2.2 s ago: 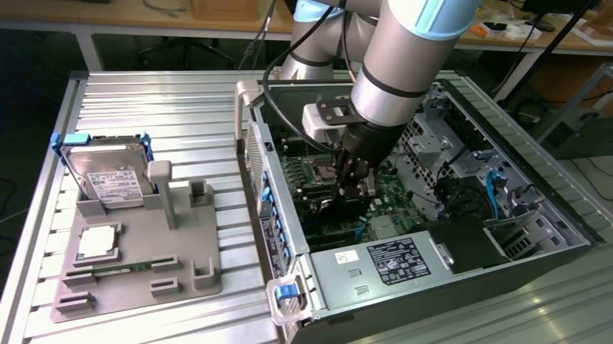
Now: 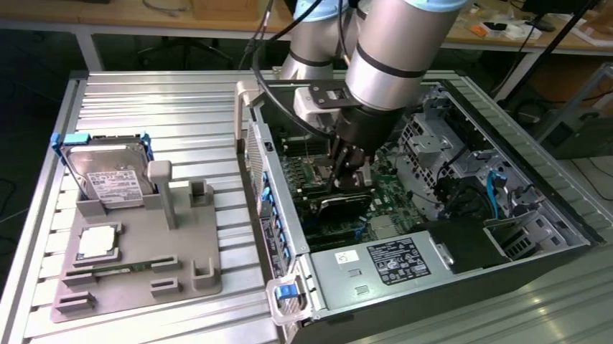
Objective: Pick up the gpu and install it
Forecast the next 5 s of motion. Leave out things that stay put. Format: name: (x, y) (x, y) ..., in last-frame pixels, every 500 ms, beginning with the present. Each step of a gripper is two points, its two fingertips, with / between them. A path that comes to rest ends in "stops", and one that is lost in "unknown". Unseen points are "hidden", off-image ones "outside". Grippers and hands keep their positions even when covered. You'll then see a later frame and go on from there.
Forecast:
gripper: (334, 188)/(334, 188) (323, 184)/(323, 184) (308, 183)/(308, 183) (294, 184)/(294, 184) (292, 185)/(292, 186) (292, 188)/(292, 188) (290, 186)/(290, 187) (289, 186)/(289, 186) (288, 187)/(288, 187) (289, 188)/(289, 189) (302, 186)/(302, 186)

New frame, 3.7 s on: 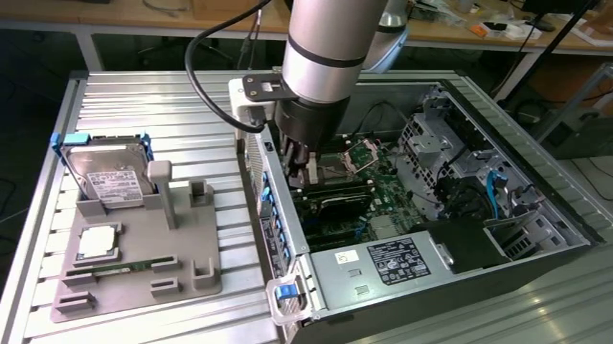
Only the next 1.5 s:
gripper: (289, 186)/(289, 186) (288, 188)/(288, 189) (294, 187)/(294, 188) (305, 185)/(305, 186)

